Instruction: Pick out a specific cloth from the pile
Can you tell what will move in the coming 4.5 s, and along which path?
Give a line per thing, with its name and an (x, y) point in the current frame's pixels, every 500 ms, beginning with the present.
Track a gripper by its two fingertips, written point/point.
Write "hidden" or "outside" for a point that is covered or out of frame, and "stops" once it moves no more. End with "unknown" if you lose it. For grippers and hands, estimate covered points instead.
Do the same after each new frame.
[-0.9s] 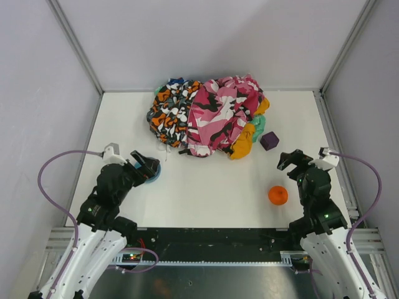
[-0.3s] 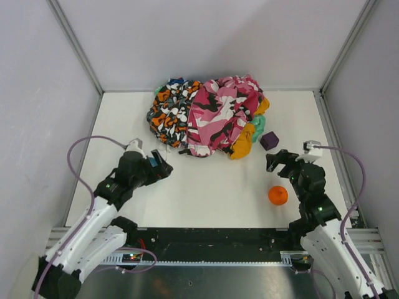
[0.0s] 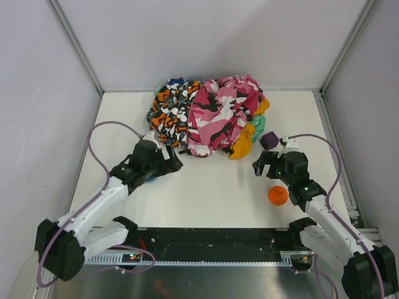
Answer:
yellow cloth: (247, 132) (247, 132) (247, 132) (248, 129) (242, 115) (240, 192) (220, 182) (208, 186) (203, 198) (203, 198)
pink camouflage cloth: (223, 115) (223, 115) (225, 113) (230, 109) stops
left gripper: (170, 146)/(181, 166) (195, 126)/(199, 148) (212, 115)/(214, 136) (219, 110)/(220, 130) (219, 110)/(221, 130) (219, 110)/(221, 130) (194, 115)/(203, 134) (164, 130)/(177, 149) (160, 142)/(173, 162) (156, 146)/(172, 163)
right gripper: (256, 174)/(268, 177) (247, 160)/(253, 146) (244, 150)/(246, 138) (243, 127)/(245, 124) (244, 93)/(246, 91) (250, 113)/(251, 110) (234, 131)/(235, 128) (211, 148)/(212, 145) (216, 185)/(217, 176) (238, 158)/(251, 162)

